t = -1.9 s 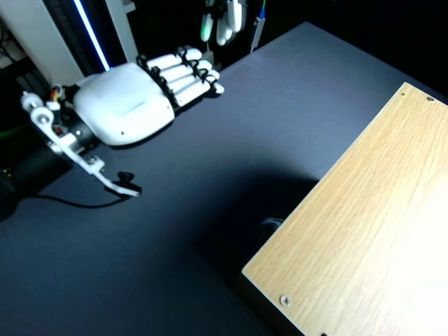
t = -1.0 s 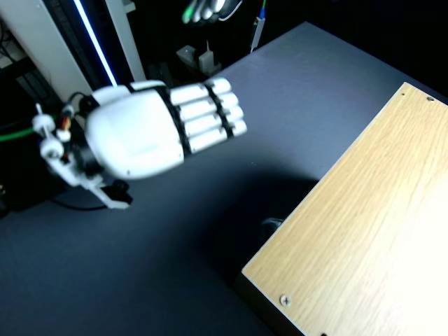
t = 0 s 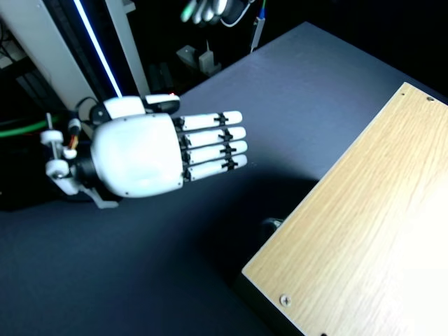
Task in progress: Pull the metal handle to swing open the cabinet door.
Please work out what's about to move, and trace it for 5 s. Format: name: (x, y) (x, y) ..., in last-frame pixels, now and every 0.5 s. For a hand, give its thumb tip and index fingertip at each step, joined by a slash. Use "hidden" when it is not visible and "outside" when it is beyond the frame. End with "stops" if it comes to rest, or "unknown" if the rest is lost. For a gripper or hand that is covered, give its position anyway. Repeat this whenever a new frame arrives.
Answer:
left white robot hand: (179, 101)/(242, 116) (185, 106)/(207, 131) (190, 127)/(212, 140) (197, 143)/(209, 148) (199, 146)/(208, 150) (208, 122)/(271, 170) (209, 111)/(269, 170) (209, 107)/(264, 170) (210, 108)/(270, 174) (211, 115)/(276, 187) (214, 126)/(278, 205)
right white robot hand: (202, 2)/(183, 20) (203, 2)/(186, 21) (203, 3)/(185, 23) (203, 2)/(185, 22) (202, 2)/(184, 21) (199, 1)/(180, 16) (197, 1)/(177, 17) (199, 2)/(181, 22) (198, 1)/(179, 18) (196, 0)/(176, 13) (196, 0)/(176, 11)

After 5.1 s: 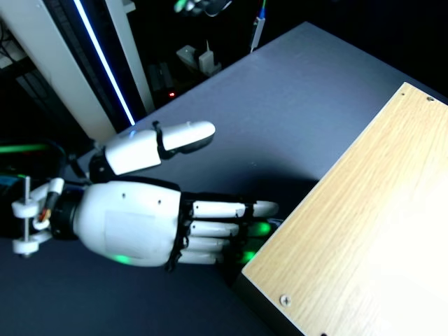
red-brown cabinet door with metal handle: (301, 211) (301, 211) (301, 211) (301, 211) (301, 211) (301, 211) (301, 211) (301, 211) (299, 209) (291, 200) (284, 191)
left white robot hand: (215, 128)/(278, 208) (209, 144)/(268, 221) (208, 158)/(259, 229) (206, 173)/(251, 236) (211, 190)/(253, 241) (223, 198)/(262, 249) (235, 196)/(270, 246) (242, 193)/(273, 243) (241, 189)/(269, 237) (231, 177)/(256, 223) (218, 163)/(242, 209)
right white robot hand: (196, 0)/(176, 11) (200, 1)/(182, 18) (200, 1)/(182, 18) (201, 1)/(182, 18) (201, 1)/(183, 19) (201, 1)/(182, 19) (202, 2)/(184, 21) (205, 4)/(188, 27) (207, 6)/(190, 29) (208, 8)/(193, 32) (209, 8)/(193, 32)

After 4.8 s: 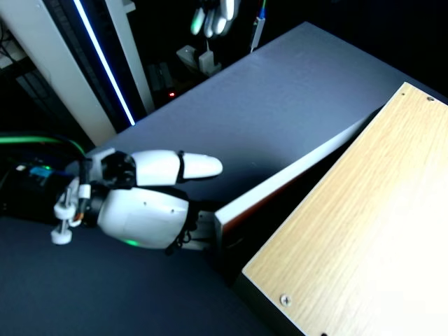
left white robot hand: (223, 167)/(244, 213) (212, 157)/(239, 205) (202, 148)/(234, 196) (188, 143)/(229, 193) (174, 146)/(217, 195) (165, 161)/(208, 209) (156, 175)/(200, 220) (148, 185)/(192, 226) (153, 200)/(197, 240) (168, 212)/(209, 255) (182, 219)/(220, 267)

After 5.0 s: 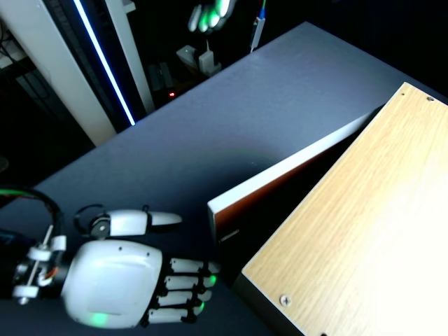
red-brown cabinet door with metal handle: (282, 188) (280, 183) (277, 174) (273, 158) (272, 149) (273, 140) (274, 132) (278, 123) (283, 116) (286, 113) (288, 111)
left white robot hand: (182, 219)/(220, 267) (195, 204)/(232, 252) (195, 190)/(230, 237) (194, 160)/(236, 200) (187, 140)/(237, 176) (183, 123)/(235, 153) (171, 108)/(226, 134) (170, 97)/(227, 117) (174, 92)/(229, 106) (179, 87)/(232, 96) (188, 82)/(239, 90)

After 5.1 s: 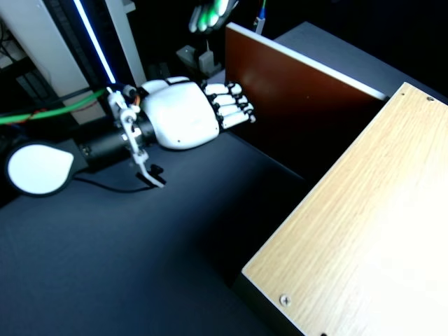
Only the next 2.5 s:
red-brown cabinet door with metal handle: (288, 111) (293, 108) (297, 105) (300, 103) stops
left white robot hand: (190, 81)/(241, 89) (197, 77)/(243, 79) (204, 78)/(247, 77) (208, 89)/(254, 89) (217, 107)/(270, 112) (215, 93)/(282, 97)

